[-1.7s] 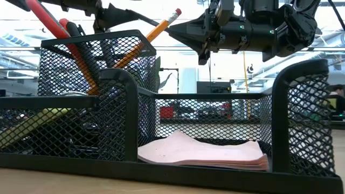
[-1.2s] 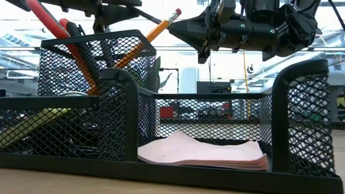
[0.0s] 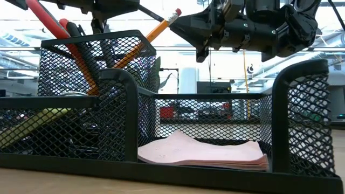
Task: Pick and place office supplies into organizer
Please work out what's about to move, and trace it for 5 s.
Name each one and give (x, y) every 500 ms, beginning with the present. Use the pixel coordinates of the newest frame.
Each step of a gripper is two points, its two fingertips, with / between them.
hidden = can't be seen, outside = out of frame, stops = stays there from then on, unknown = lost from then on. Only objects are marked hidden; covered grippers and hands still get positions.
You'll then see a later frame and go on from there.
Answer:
black pen: (151, 14) (139, 11) (127, 8) (115, 19) (103, 39) (99, 49) (99, 52) (99, 56) stops
robot's left gripper: (139, 5)/(139, 2) outside outside outside (93, 19)/(89, 14) (102, 20)/outside (131, 19)/outside (101, 27)/(82, 8) (85, 51)/(66, 39) (84, 47)/(68, 34) (82, 49)/(69, 38)
robot's right gripper: (173, 22)/(172, 27) (208, 29)/(206, 33) (223, 50)/(222, 53) (223, 52)/(222, 55) (223, 56)/(222, 58) (223, 59)/(222, 62) (222, 55)/(222, 57) (226, 56)/(225, 57) (226, 53)/(225, 54) (233, 37)/(232, 40) (243, 27)/(242, 30)

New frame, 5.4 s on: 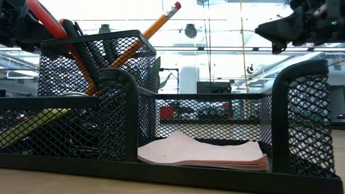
robot's left gripper: (80, 49)/(67, 38) (81, 58)/(69, 50) (82, 61)/(73, 55) (80, 69)/(73, 63) (81, 67)/(74, 59) stops
robot's right gripper: (257, 25)/(255, 28) (266, 47)/(264, 49) (269, 47)/(267, 48) (267, 53)/(265, 54) (265, 35)/(264, 38) stops

